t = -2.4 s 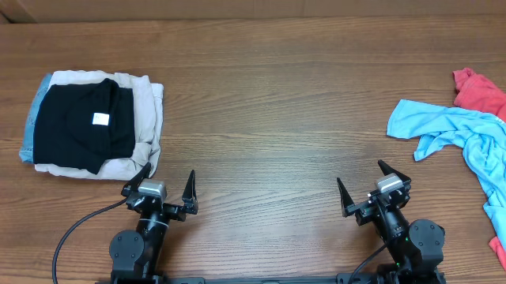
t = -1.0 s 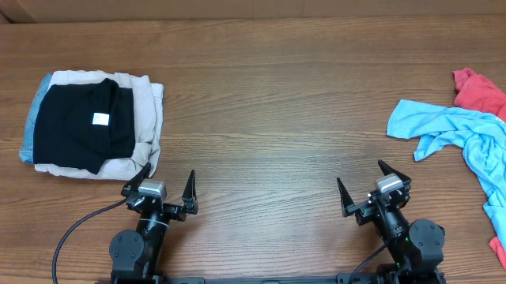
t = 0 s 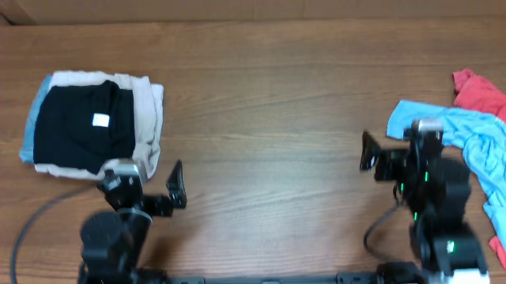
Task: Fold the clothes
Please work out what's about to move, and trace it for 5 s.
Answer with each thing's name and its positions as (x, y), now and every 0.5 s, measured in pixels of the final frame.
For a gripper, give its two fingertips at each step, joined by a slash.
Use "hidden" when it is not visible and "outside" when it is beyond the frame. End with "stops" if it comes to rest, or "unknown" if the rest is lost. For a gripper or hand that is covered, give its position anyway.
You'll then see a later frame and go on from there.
light blue printed T-shirt: (476, 142) (476, 142) (476, 142) (461, 138) (427, 133) (397, 126) (397, 126) (397, 126) (397, 126) (386, 126) (353, 124)
robot's left gripper: (134, 160)/(179, 162) (130, 132)/(177, 132) (132, 130)/(174, 129) (136, 129)/(169, 129) (133, 123)/(170, 123) (130, 127)/(177, 127) (134, 131)/(180, 132) (134, 131)/(180, 132) (134, 131)/(180, 132) (132, 125)/(179, 126) (129, 120)/(176, 120)
robot's right gripper: (365, 133)/(409, 132) (389, 99)/(431, 110) (418, 125)/(443, 140) (433, 131)/(433, 132) (363, 26)/(367, 27) (374, 92)/(405, 96) (350, 157)/(374, 160) (347, 170)/(369, 173) (355, 163)/(369, 164) (329, 151)/(329, 151) (232, 123)/(262, 107)

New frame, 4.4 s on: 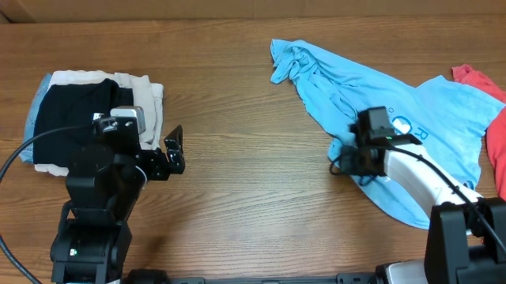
light blue printed T-shirt: (395, 127) (353, 123) (353, 126) (353, 128) (351, 126) (281, 115) (263, 113) stops
stack of folded black, beige and denim clothes: (94, 125) (94, 125) (94, 125) (94, 125) (94, 125) (94, 125) (94, 125) (90, 125) (84, 125) stops
robot's left gripper: (133, 128)/(179, 129) (127, 120)/(175, 120) (176, 125)/(216, 131) (224, 158)/(251, 163) (232, 130)/(232, 130) (148, 89)/(185, 82) (160, 137)/(161, 136) (99, 124)/(102, 122) (174, 114)/(192, 109) (265, 161)/(283, 158) (250, 181)/(271, 175)
robot's right gripper: (347, 165)/(347, 165) (229, 121)/(244, 112) (322, 90)/(364, 88) (349, 99)/(392, 103) (349, 104)/(392, 109) (349, 104)/(392, 109) (349, 107)/(392, 111) (350, 111)/(392, 116) (369, 113)/(411, 123) (390, 117)/(431, 133) (390, 118)/(431, 134)

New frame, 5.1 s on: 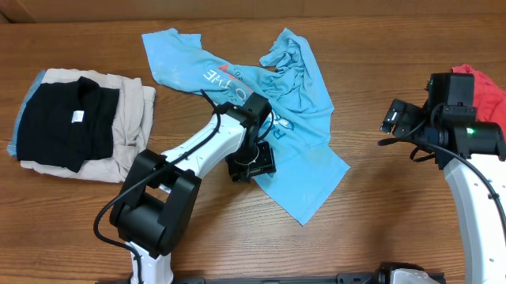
light blue printed T-shirt: (263, 113) (263, 113) (263, 112) (237, 102) (202, 108) (183, 114) (180, 116) (180, 116) (198, 96) (244, 111) (256, 138)
robot's left gripper: (250, 181)/(271, 175) (255, 179)/(273, 175) (267, 181)/(270, 180) (213, 164)/(214, 164) (133, 152)/(133, 152) (86, 158)/(86, 158) (88, 157)/(88, 157) (88, 157)/(88, 157) (77, 127)/(78, 127) (108, 99)/(108, 99) (134, 137)/(134, 137)
robot's right gripper: (390, 118)/(431, 134) (389, 119)/(431, 135) (389, 119)/(430, 136) (382, 116)/(422, 131) (319, 106)/(349, 108) (274, 97)/(300, 94) (267, 87)/(285, 87) (272, 88)/(282, 88) (302, 78)/(302, 78) (398, 75)/(398, 75) (378, 166)/(382, 167)

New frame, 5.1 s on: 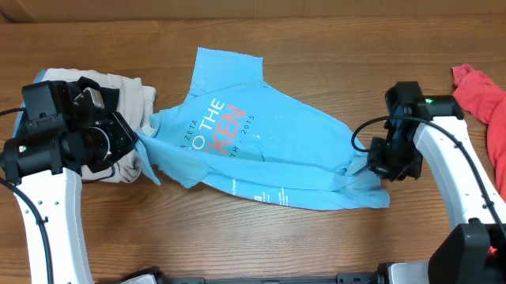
light blue printed T-shirt: (256, 144) (256, 144) (256, 144) (256, 140) (257, 122) (257, 104) (266, 100) (274, 98) (279, 96) (285, 95) (293, 110)
robot's left gripper: (136, 138)/(136, 138) (134, 140)/(134, 140) (134, 140)/(134, 140) (132, 132)/(132, 132) (92, 45)/(92, 45) (39, 45)/(40, 45) outside outside (169, 52)/(169, 52) (179, 136)/(179, 136) (173, 190)/(173, 190)
robot's right gripper: (378, 177)/(383, 178) (365, 165)/(380, 171) (362, 166)/(371, 170) (369, 165)/(370, 165) (459, 51)/(459, 51) outside outside outside (461, 47)/(461, 47) (439, 132)/(439, 132) (457, 179)/(457, 180)

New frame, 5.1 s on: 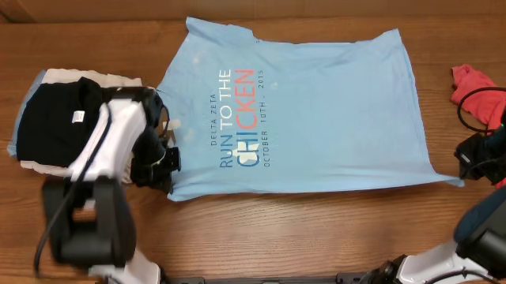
light blue printed T-shirt: (295, 116) (289, 114) (285, 108) (285, 107) (285, 106) (284, 106) (284, 106) (284, 106) (284, 106) (285, 110) (288, 116)
robot's left gripper: (170, 193)/(170, 193) (162, 193)/(162, 192) (162, 150)/(162, 150) (173, 129)/(173, 129) (176, 123)/(176, 123) (169, 123)/(171, 121) (165, 131)/(173, 126) (164, 147)/(174, 142) (167, 158)/(181, 150) (169, 178)/(184, 170) (174, 191)/(187, 183)
robot's right gripper: (463, 177)/(463, 177) (473, 174)/(473, 174) (461, 139)/(461, 139) (451, 128)/(451, 128) (427, 110)/(427, 110) (417, 119)/(417, 119) (414, 124)/(417, 125) (414, 144)/(426, 152) (401, 151)/(419, 162) (407, 165)/(407, 166) (416, 179)/(417, 179)

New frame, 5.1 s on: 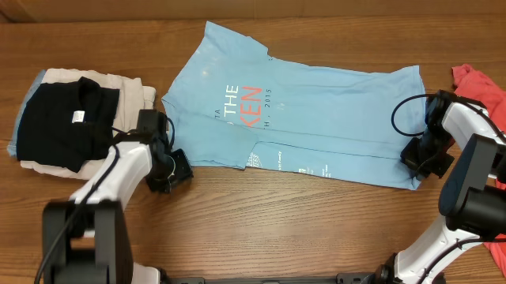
light blue printed T-shirt: (289, 117) (289, 117) (287, 121) (288, 139) (289, 151) stops
robot's left gripper: (176, 185)/(190, 177) (168, 144)/(185, 138) (170, 167)/(185, 161) (165, 212)/(181, 203) (163, 202)/(182, 190) (159, 169)/(185, 158) (163, 83)/(196, 76) (177, 90)/(202, 83) (195, 97)/(195, 97) (188, 91)/(188, 91) (186, 91)/(186, 91)
robot's right gripper: (416, 179)/(417, 179) (416, 179)/(417, 179) (417, 182)/(417, 182) (429, 196)/(429, 196) (420, 186)/(440, 200) (427, 150)/(447, 167) (405, 123)/(433, 143) (403, 124)/(430, 143) (404, 123)/(430, 142) (418, 76)/(442, 89) (396, 75)/(416, 85)

